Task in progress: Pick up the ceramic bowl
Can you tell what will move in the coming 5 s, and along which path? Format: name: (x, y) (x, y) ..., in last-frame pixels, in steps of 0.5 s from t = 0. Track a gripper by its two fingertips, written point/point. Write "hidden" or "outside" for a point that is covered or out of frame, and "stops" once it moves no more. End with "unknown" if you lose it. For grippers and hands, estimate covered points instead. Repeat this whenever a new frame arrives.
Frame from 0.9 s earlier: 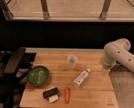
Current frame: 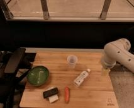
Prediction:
robot's right gripper: (103, 76)/(99, 64) (103, 76)/(99, 64) (103, 76)/(99, 64) (98, 76)/(94, 63) (89, 74)/(85, 62) (80, 74)/(75, 62) (74, 73)/(68, 62) (68, 73)/(62, 62) (64, 73)/(58, 63) (58, 74)/(52, 64) (55, 74)/(49, 65)

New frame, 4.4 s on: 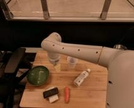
robot's right gripper: (58, 74)/(52, 64) (55, 74)/(49, 65) (55, 75)/(48, 66) (54, 75)/(47, 67) (53, 76)/(47, 68) (52, 77)/(46, 69) (52, 77)/(46, 69) (52, 77)/(46, 69) (52, 77)/(46, 69) (52, 77)/(47, 70) (51, 73)/(48, 70)

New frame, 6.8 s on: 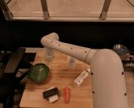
robot's right gripper: (48, 67)/(48, 66) (49, 68)/(46, 66) (51, 70)/(44, 65) (53, 73)/(40, 70) (50, 70)/(44, 68) (52, 72)/(42, 69) (53, 77)/(41, 75) (53, 79)/(42, 77) (51, 79)/(43, 78) (49, 79)/(44, 78) (47, 77)/(44, 76)

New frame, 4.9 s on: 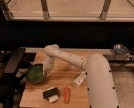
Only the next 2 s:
green ceramic bowl: (36, 74) (37, 72) (38, 70) (38, 68) (38, 67)
robot's right gripper: (47, 77)/(44, 77) (48, 74)/(45, 73) (49, 71)/(45, 70) (49, 70)/(46, 69) (49, 69)/(46, 68)

